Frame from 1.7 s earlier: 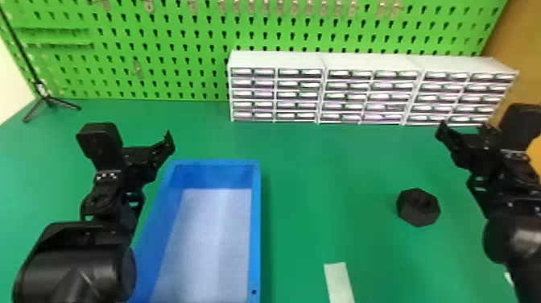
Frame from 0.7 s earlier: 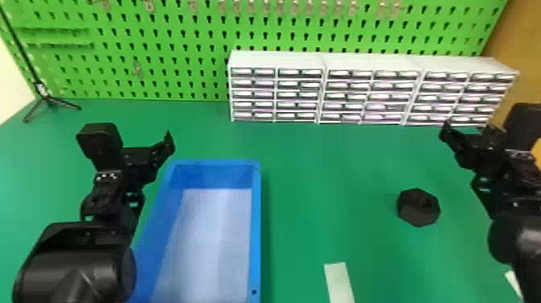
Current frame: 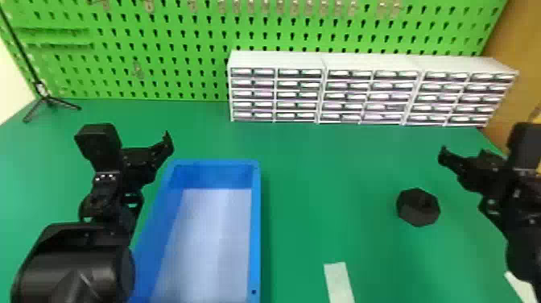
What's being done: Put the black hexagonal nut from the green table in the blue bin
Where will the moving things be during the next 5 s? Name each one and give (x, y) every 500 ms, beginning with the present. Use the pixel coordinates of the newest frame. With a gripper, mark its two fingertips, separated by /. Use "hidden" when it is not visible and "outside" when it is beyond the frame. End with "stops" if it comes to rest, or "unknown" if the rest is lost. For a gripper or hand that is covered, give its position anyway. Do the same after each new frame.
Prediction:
robot's right gripper: (443, 149)/(477, 152) (446, 170)/(480, 171) (444, 198)/(477, 198) (433, 215)/(464, 211) (435, 222)/(465, 215) (444, 225)/(473, 215) (443, 225)/(472, 215) (443, 224)/(472, 213) (442, 223)/(471, 212) (442, 222)/(471, 211) (437, 215)/(464, 203)

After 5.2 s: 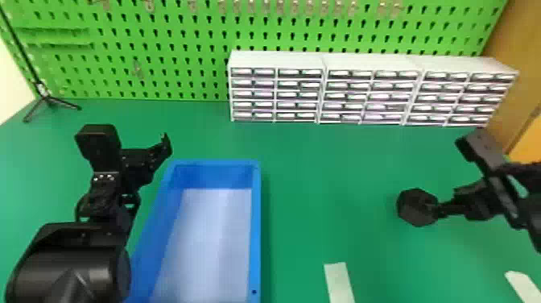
black hexagonal nut: (418, 207) (418, 207) (418, 207) (418, 207) (418, 207) (416, 208) (415, 208) (414, 207) (414, 207) (413, 203) (403, 185)
robot's right gripper: (428, 209)/(453, 195) (420, 208)/(443, 193) (414, 209)/(436, 193) (405, 213)/(425, 197) (393, 218)/(412, 201) (391, 222)/(409, 206) (393, 218)/(411, 203) (395, 221)/(411, 207) (399, 217)/(405, 211) (399, 215)/(405, 210) (393, 195)/(399, 190)

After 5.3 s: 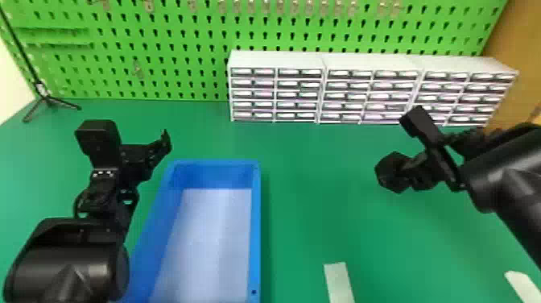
black hexagonal nut: (396, 172) (367, 157) (329, 146) (282, 143) (240, 153) (215, 175) (206, 197) (197, 233) (184, 260) (180, 267) (182, 267)
robot's right gripper: (382, 181)/(388, 176) (353, 165)/(359, 160) (317, 155)/(322, 149) (270, 154)/(276, 147) (228, 165)/(234, 157) (202, 191)/(207, 181) (195, 217)/(199, 207) (194, 222)/(201, 205) (198, 230)/(213, 192) (199, 230)/(214, 191) (207, 208)/(224, 173)

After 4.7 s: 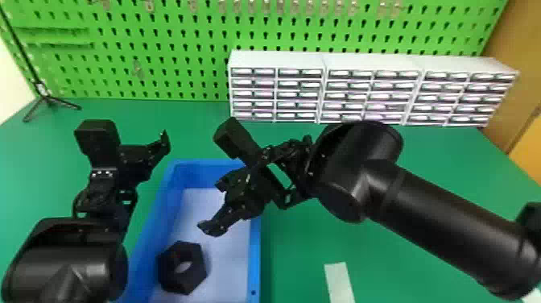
robot's right gripper: (198, 228)/(214, 190) (217, 190)/(236, 159) (256, 159)/(277, 135) (298, 136)/(323, 117) (317, 128)/(346, 115) (332, 124)/(366, 115) (347, 127)/(384, 123) (353, 126)/(393, 122) (353, 131)/(394, 129) (356, 134)/(397, 133) (356, 135)/(397, 134)

